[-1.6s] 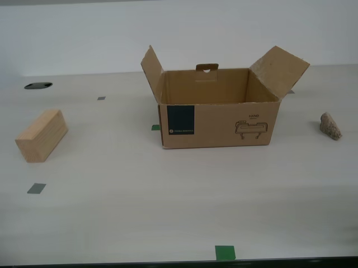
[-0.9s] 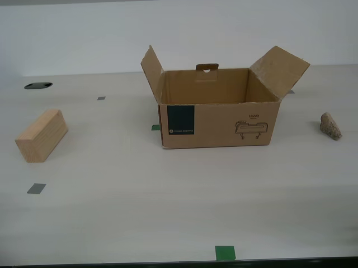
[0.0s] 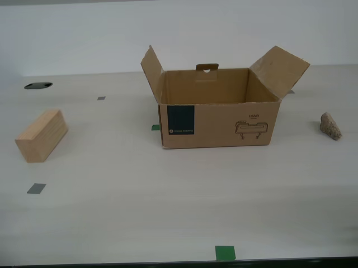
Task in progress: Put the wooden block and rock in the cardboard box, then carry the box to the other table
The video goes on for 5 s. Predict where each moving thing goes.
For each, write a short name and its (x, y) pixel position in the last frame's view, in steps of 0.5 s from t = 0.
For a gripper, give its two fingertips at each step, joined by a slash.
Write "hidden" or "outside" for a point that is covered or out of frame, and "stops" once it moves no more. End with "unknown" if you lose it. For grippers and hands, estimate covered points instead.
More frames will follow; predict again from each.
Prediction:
left gripper: outside outside outside outside outside outside (7, 17)/(0, 20) (1, 36)/(0, 38) (0, 45)/(0, 47) outside (5, 41)/(0, 43)

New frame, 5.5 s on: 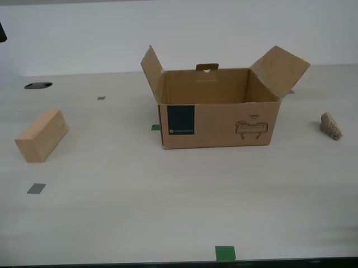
left gripper: (5, 41)/(0, 43) (5, 41)/(0, 43) (6, 41)/(0, 44) (12, 41)/(0, 44) (15, 41)/(0, 44) (15, 42)/(0, 44) (15, 43)/(0, 45) (15, 43)/(0, 45) (25, 64)/(0, 66) (30, 71)/(0, 72) (33, 73)/(0, 74)

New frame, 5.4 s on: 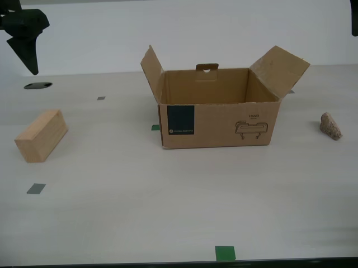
open cardboard box: (219, 106) (219, 106) (219, 106) (219, 106) (218, 106) (209, 106) stops
left gripper: (36, 74)/(0, 76) (42, 93)/(2, 94) (48, 107)/(8, 108) (50, 111)/(12, 112) (51, 112)/(13, 112) (54, 110)/(16, 111) (56, 125)/(19, 126) (61, 138)/(22, 137) (64, 138)/(25, 136) stops
right gripper: (355, 36)/(357, 33) (344, 51)/(357, 49) (338, 64)/(357, 62) (332, 78)/(357, 75) (324, 93)/(357, 89) (317, 106)/(356, 100) (324, 106)/(357, 103) (320, 107)/(357, 105) (315, 117)/(353, 115) (311, 125)/(346, 123) (312, 128)/(346, 125)

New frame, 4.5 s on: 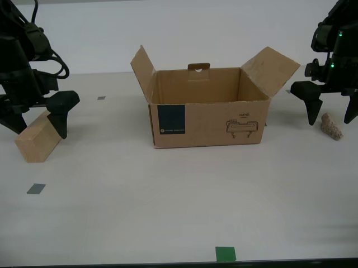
wooden block: (42, 136) (42, 136) (42, 136) (42, 136) (42, 136) (45, 135) (49, 135) (50, 134) (50, 121) (50, 107) (46, 82)
speckled brown rock: (331, 127) (331, 127) (331, 127) (331, 127) (331, 127) (331, 127) (331, 127) (330, 127) (332, 120) (334, 113) (344, 79)
left gripper: (64, 138)/(25, 136) (64, 139)/(25, 137) (67, 136)/(28, 135) (68, 136)/(29, 134) (67, 136)/(30, 134) (63, 135)/(34, 132) (62, 133)/(39, 130) (62, 133)/(39, 130) (62, 120)/(39, 117) (62, 107)/(38, 105) (59, 81)/(34, 78)
right gripper: (311, 125)/(346, 123) (312, 127)/(346, 125) (311, 132)/(345, 130) (311, 130)/(343, 128) (310, 130)/(342, 128) (313, 130)/(339, 128) (318, 128)/(335, 125) (319, 128)/(335, 123) (321, 121)/(337, 117) (323, 115)/(339, 111) (332, 80)/(349, 76)

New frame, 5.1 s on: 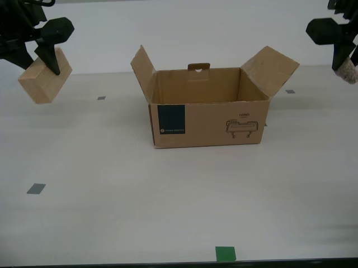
wooden block: (45, 76) (46, 49) (65, 26) (84, 2) (123, 1) (139, 0) (159, 1) (168, 12) (175, 19) (182, 25) (185, 32)
speckled brown rock: (347, 70) (356, 48) (357, 29) (356, 1) hidden hidden hidden (277, 0) (261, 14) (244, 28) (243, 43)
left gripper: (58, 75)/(33, 72) (59, 49)/(33, 45) (78, 25)/(53, 20) outside outside outside outside (178, 5)/(175, 0) (184, 14)/(181, 5) (189, 23)/(187, 9) (192, 32)/(189, 17)
right gripper: (335, 70)/(352, 67) (345, 46)/(357, 43) (349, 28)/(357, 24) outside outside outside outside outside outside (233, 20)/(242, 17) (232, 33)/(241, 30)

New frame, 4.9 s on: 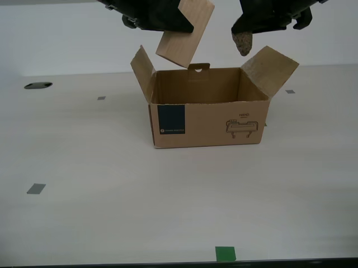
wooden block: (185, 31) (182, 38) (182, 38) (183, 38) (183, 40) (186, 53) (201, 75) (216, 97) (229, 116) stops
speckled brown rock: (242, 41) (244, 53) (244, 54) (244, 54) (243, 55) (243, 55) hidden hidden hidden hidden hidden
open cardboard box: (209, 106) (209, 106) (209, 106) (209, 106) (209, 106) (210, 106) (214, 107) (217, 108) (220, 108) stops
left gripper: (193, 30)/(190, 16) (190, 39)/(187, 24) (190, 39)/(187, 24) (190, 39)/(188, 24) (191, 39)/(189, 24) (191, 37)/(191, 22) (187, 29)/(195, 15) (183, 21)/(199, 8) (180, 14)/(202, 2) outside outside
right gripper: (232, 31)/(241, 28) (234, 44)/(243, 40) (233, 44)/(243, 40) (233, 45)/(242, 41) (233, 45)/(242, 41) (234, 43)/(241, 39) (241, 34)/(235, 28) (247, 24)/(230, 17) (253, 16)/(226, 7) outside outside

